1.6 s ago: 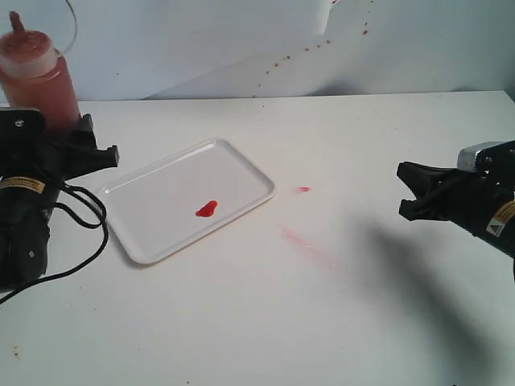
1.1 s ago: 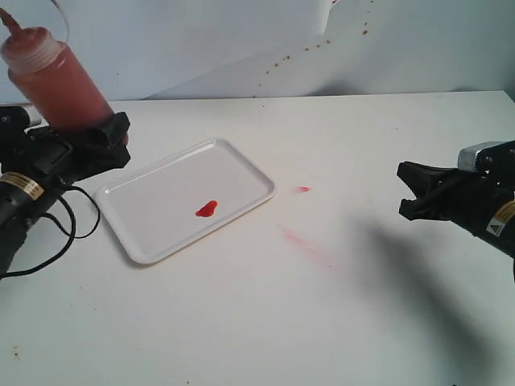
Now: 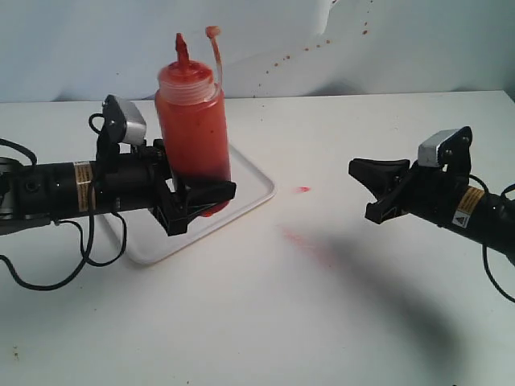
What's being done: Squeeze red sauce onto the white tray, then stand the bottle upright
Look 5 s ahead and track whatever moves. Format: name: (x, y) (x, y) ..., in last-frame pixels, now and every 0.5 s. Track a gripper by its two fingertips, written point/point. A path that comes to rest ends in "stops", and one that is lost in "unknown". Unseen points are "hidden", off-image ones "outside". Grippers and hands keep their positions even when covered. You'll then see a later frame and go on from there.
red sauce squeeze bottle: (194, 138) (214, 149) (231, 159) (234, 164) (238, 169) (238, 170) (238, 171) (238, 176) (244, 173) (287, 152) (329, 146)
robot's left gripper: (216, 162)/(239, 190) (239, 182)/(262, 205) (249, 179)/(269, 205) (254, 183)/(272, 215) (264, 186)/(277, 224) (264, 187)/(277, 224) (264, 187)/(277, 224) (263, 171)/(282, 227) stops
robot's right gripper: (352, 167)/(352, 167) (329, 167)/(341, 158) (245, 180)/(287, 128) (205, 186)/(251, 135) (205, 174)/(238, 140) (204, 178)/(236, 143) (203, 178)/(235, 143) (203, 187)/(234, 151) (207, 179)/(240, 145) (262, 151)/(295, 125) (301, 139)/(336, 118)

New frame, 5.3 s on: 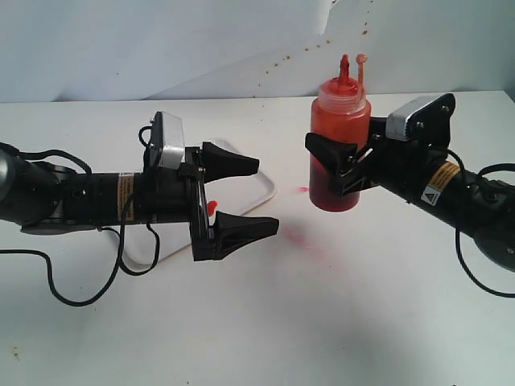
red sauce squeeze bottle: (339, 145) (354, 167) (370, 190) (360, 189) (356, 184) (351, 189) (340, 193) (346, 198) stops
robot's right gripper: (306, 138)/(342, 119) (312, 154)/(348, 135) (338, 183)/(373, 164) (332, 187)/(363, 163) (325, 177)/(356, 154) (326, 185)/(356, 164) (311, 192)/(339, 167) (308, 185)/(343, 156) (307, 184)/(347, 153) (296, 181)/(338, 138) (294, 151)/(336, 109)

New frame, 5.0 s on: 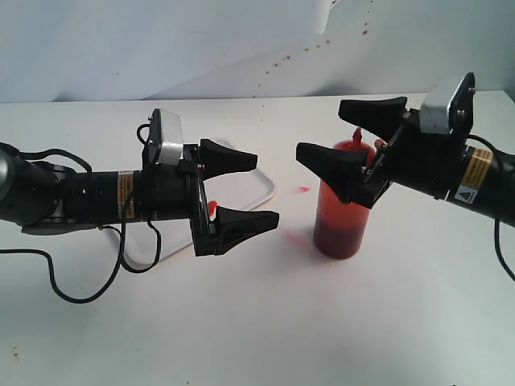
robot's left gripper: (261, 164)/(283, 218) (261, 164)/(283, 218) (262, 163)/(284, 217) (212, 103)/(212, 103) (95, 57)/(95, 57) outside outside outside outside outside outside
robot's right gripper: (294, 151)/(336, 109) (296, 103)/(337, 73) (313, 84)/(314, 83) (443, 35)/(443, 35) stops

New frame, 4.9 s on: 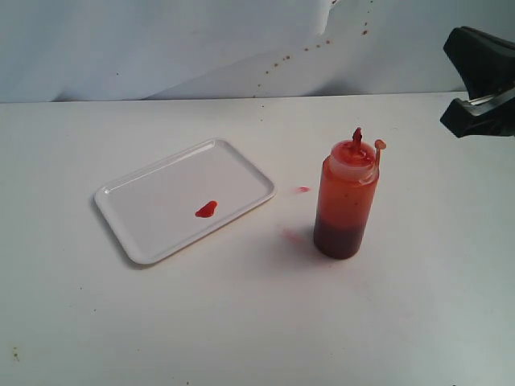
robot's right gripper: (446, 34)/(446, 34) (446, 34)/(446, 34) (446, 34)/(446, 34) (446, 34)/(446, 34) (446, 34)/(446, 34) (446, 34)/(446, 34) (444, 37)/(444, 37) (483, 9)/(483, 9) outside outside outside

